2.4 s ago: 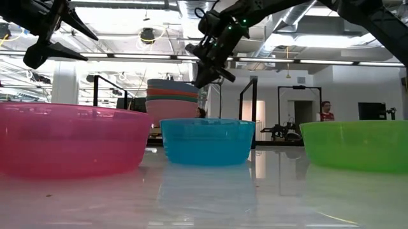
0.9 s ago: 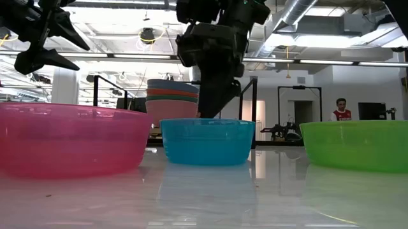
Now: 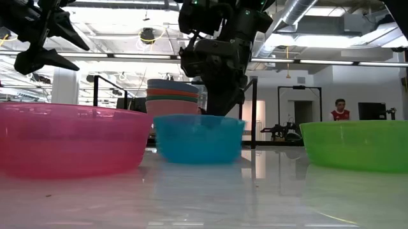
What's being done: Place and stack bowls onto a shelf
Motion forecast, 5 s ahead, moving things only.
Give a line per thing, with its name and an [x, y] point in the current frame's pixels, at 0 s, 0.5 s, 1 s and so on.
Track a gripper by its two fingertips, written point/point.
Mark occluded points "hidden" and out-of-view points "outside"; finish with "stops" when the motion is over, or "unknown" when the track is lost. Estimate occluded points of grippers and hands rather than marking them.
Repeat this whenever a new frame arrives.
translucent blue bowl: [199, 139] [202, 123] [216, 105] [217, 107] [223, 112] [230, 118] [232, 122] stops
right gripper: [208, 127]/[212, 126] [212, 114]/[215, 113] [224, 99]/[227, 99] [221, 98]/[224, 98] [223, 103]/[225, 103] [225, 110]/[228, 110] [215, 95]/[235, 96] [226, 65]/[232, 62] [265, 46]/[270, 43] [329, 53]/[333, 50] [336, 113]/[340, 109]

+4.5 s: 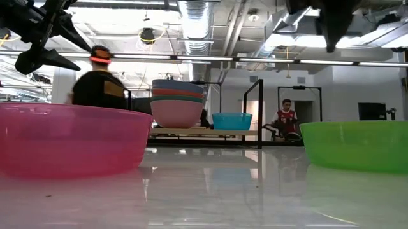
translucent green bowl: [365, 146] [365, 146] [365, 146] [321, 97] [278, 70] [235, 57] [214, 56] [224, 70] [228, 76] stops
right gripper: [329, 53]/[333, 50] [336, 113]/[340, 109] [349, 144]/[354, 141] [311, 92]/[316, 91] [272, 66]/[277, 66] [233, 57]/[236, 58] [213, 57]/[216, 59] [220, 70]/[223, 72] [224, 76]/[227, 78] stops

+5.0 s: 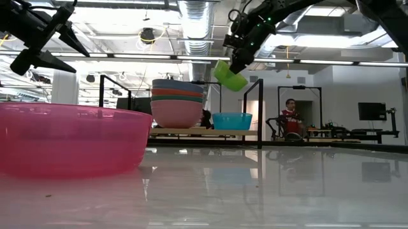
translucent green bowl: [231, 76] [228, 76] [227, 74] [227, 77] [226, 84] [229, 94] [234, 105] [235, 111] [235, 115] [235, 119] [235, 119]
right gripper: [226, 76]/[229, 78] [225, 75]/[228, 77] [225, 72]/[228, 74] [225, 75]/[228, 77] [225, 82]/[228, 83] [226, 92]/[229, 93] [228, 103]/[231, 105] [222, 87]/[226, 87] [213, 64]/[219, 62] [207, 46]/[214, 41] outside

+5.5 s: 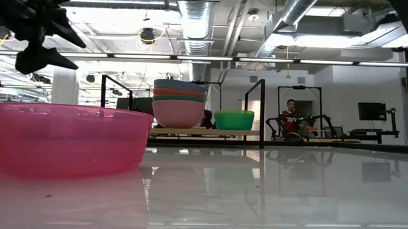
translucent pink bowl: [68, 140] [68, 140] [68, 140] [68, 140] [68, 140] [74, 140] [81, 139] [129, 82] [173, 23] [201, 2] [217, 19]
left gripper: [86, 47]/[78, 68] [87, 36]/[82, 60] [88, 26]/[86, 51] [88, 27]/[86, 52] [89, 36]/[85, 58] [90, 38]/[85, 59] [90, 39]/[85, 60] [90, 41]/[85, 61] [91, 42]/[85, 62] stops
right gripper: outside outside outside outside [108, 59]/[121, 70] [112, 87]/[123, 93] [116, 123]/[126, 123] [146, 79]/[154, 78] outside outside outside

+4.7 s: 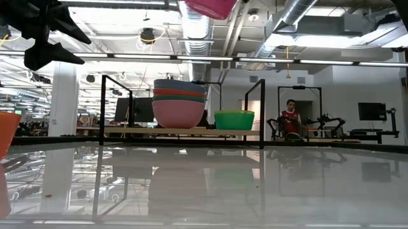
translucent pink bowl: [210, 2] [219, 31] [225, 61] [229, 87] [230, 96] [235, 104] [238, 116] stops
left gripper: [92, 43]/[85, 62] [93, 45]/[85, 63] [94, 46]/[85, 64] [95, 48]/[84, 65] [94, 50]/[83, 67] [93, 52]/[82, 68] [93, 52]/[82, 68] [93, 52]/[82, 68] [80, 47]/[76, 67] [62, 44]/[65, 67] [64, 52]/[66, 73]
right gripper: outside outside outside [229, 85]/[232, 86] [228, 94]/[232, 94] [233, 100]/[236, 100] [232, 106]/[235, 106] [222, 80]/[226, 78] [193, 29]/[199, 27] outside outside

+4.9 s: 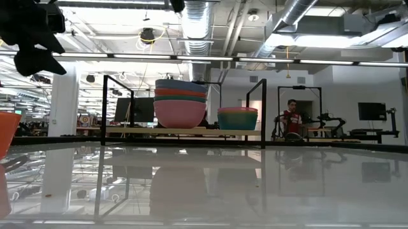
translucent orange bowl: [3, 134] [3, 134] [3, 134] [3, 134] [8, 126] [65, 69] [156, 52] [209, 62] [229, 86] [234, 95] [238, 102]
left gripper: [64, 52]/[66, 73] [63, 51]/[64, 73] [63, 51]/[64, 73] [63, 52]/[64, 73] [64, 52]/[65, 73] [66, 53]/[67, 73] [71, 54]/[70, 74] [78, 56]/[74, 74] [86, 59]/[77, 74] stops
right gripper: outside [0, 38]/[32, 39] [0, 66]/[31, 74] [0, 110]/[28, 117] [31, 130]/[42, 148] [95, 75]/[103, 82] [173, 52]/[178, 55] [214, 60]/[217, 61] [228, 83]/[231, 84] [231, 92]/[235, 92] [234, 99]/[237, 99]

